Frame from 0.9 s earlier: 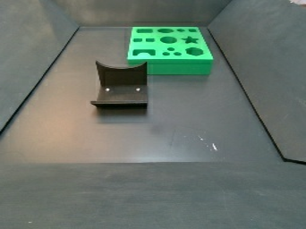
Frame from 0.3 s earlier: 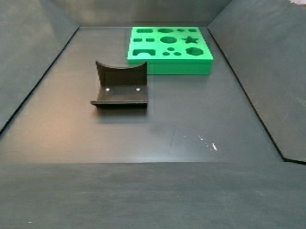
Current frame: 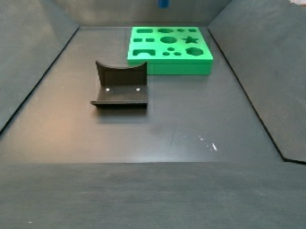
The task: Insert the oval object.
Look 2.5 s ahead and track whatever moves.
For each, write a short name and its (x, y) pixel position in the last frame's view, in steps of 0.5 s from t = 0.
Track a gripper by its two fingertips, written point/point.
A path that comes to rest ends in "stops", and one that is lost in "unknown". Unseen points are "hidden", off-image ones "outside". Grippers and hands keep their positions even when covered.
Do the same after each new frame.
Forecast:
blue oval peg: (164, 1) (166, 4) (167, 14) (167, 19) (166, 24) (166, 27)
robot gripper: outside outside (169, 10)/(170, 7) (168, 16)/(168, 13) (166, 22)/(166, 19) (165, 25)/(165, 22)

